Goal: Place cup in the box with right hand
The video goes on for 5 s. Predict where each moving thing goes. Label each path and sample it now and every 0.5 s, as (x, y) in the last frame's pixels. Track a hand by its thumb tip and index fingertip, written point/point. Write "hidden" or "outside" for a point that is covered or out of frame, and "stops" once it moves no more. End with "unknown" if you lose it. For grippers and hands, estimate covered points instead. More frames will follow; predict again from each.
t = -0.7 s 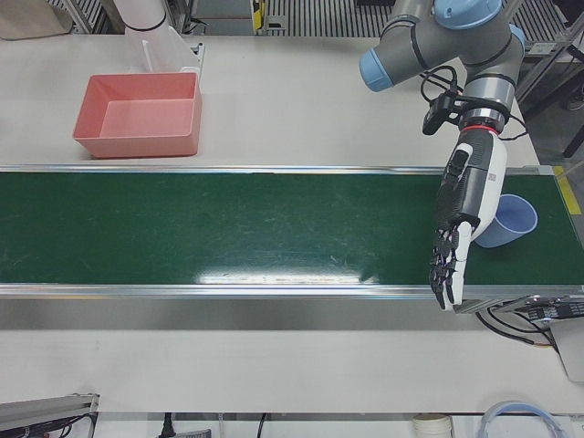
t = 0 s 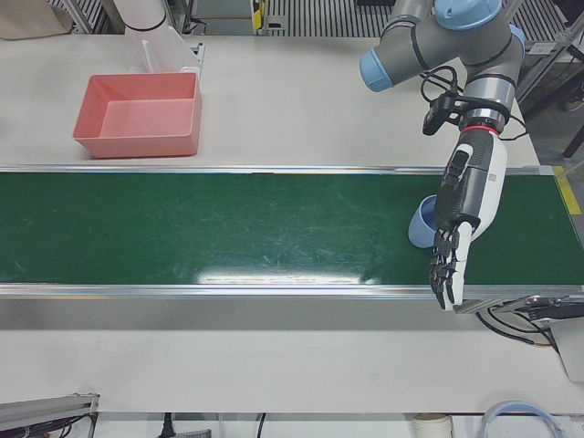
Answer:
blue plastic cup: (436, 221) (384, 220) (331, 220) (279, 220) (226, 219) (174, 219) (123, 219) (76, 219) hidden hidden hidden

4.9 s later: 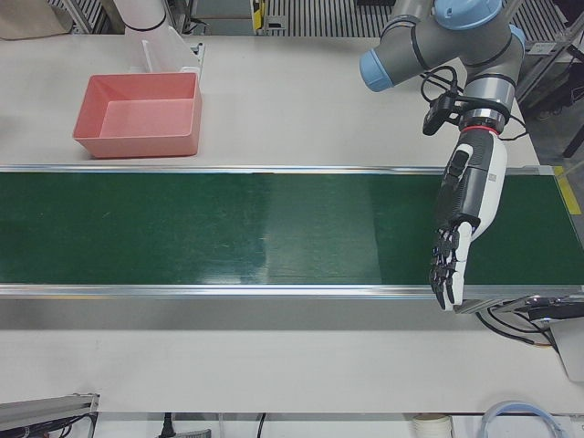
blue plastic cup: hidden hidden hidden hidden hidden hidden (17, 58) (59, 81) (109, 109) (144, 127) (148, 127)
left robot hand: outside outside outside outside outside outside (44, 48)/(34, 49) (68, 53)/(57, 70) (97, 60)/(86, 94) (116, 64)/(105, 110) outside

